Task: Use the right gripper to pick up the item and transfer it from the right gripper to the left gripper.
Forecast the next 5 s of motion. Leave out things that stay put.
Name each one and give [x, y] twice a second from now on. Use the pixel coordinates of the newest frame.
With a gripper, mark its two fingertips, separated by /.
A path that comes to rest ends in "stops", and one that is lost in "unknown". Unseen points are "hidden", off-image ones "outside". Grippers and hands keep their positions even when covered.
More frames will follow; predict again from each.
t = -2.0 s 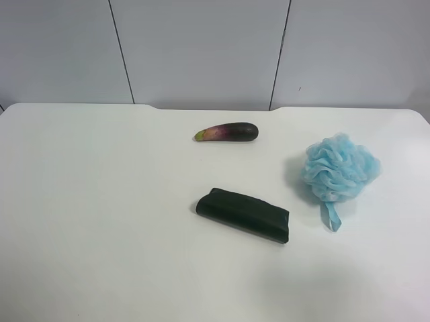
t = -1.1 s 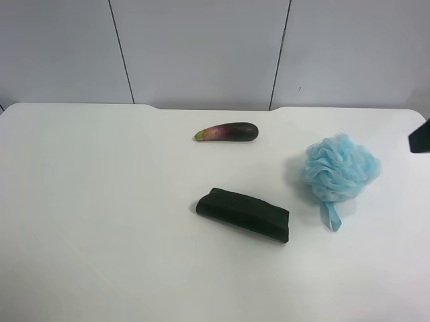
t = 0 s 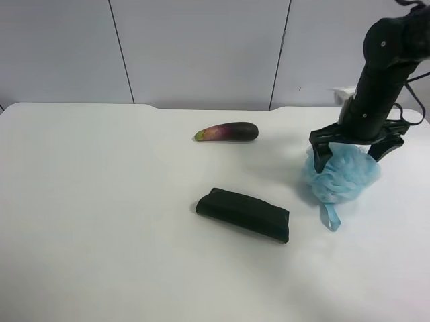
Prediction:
blue mesh bath sponge: [341, 172] [334, 176] [336, 164] [313, 123] [241, 128] [179, 131] [133, 133] [88, 133] [89, 131] [90, 129] [98, 124]
right gripper: [318, 172]/[372, 163] [332, 177]/[343, 173] [337, 166]/[345, 162] [319, 130]/[326, 127] [258, 139]/[263, 134] [207, 144]/[211, 138] [167, 149]/[173, 142] [128, 152]/[135, 144] [124, 153]/[131, 144] [119, 154]/[128, 143] [108, 164]/[144, 138]
left gripper: outside outside outside outside outside outside [12, 234]/[3, 165] [86, 211]/[46, 137] [109, 178]/[93, 146] [106, 170]/[101, 158] [108, 167]/[103, 155]

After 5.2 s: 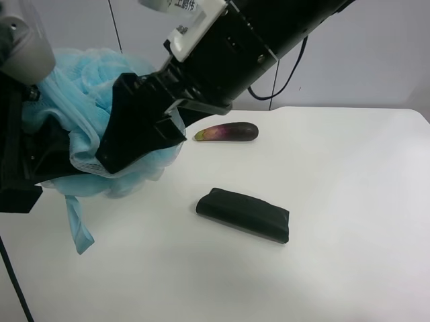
blue mesh bath sponge: [100, 123] [104, 121] [105, 121] [105, 122] [105, 122] [106, 123] [107, 123] [108, 126] [90, 134] [99, 157] [114, 150]
right gripper: [104, 168]/[149, 136] [206, 162]/[240, 128] [321, 225]/[346, 163] [396, 286]/[416, 197] outside outside outside outside outside outside outside
left gripper: [109, 166]/[103, 154] [110, 165]/[104, 154] [110, 165]/[104, 154] [109, 165]/[104, 154] [109, 166]/[103, 154] [109, 166]/[103, 155] [109, 166]/[104, 155] [108, 161]/[105, 151] [93, 156]/[96, 150] [104, 171]/[102, 163] [108, 158]/[80, 145]

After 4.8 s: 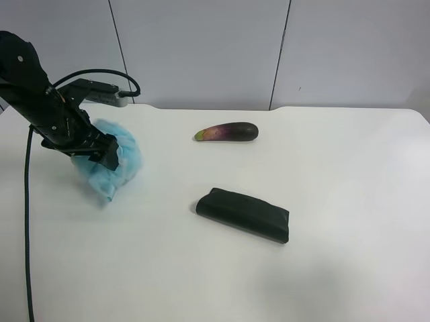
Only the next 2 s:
blue mesh bath sponge: [105, 158] [127, 139] stops
left gripper: [115, 168]/[105, 156] [97, 144]/[44, 129] outside outside outside

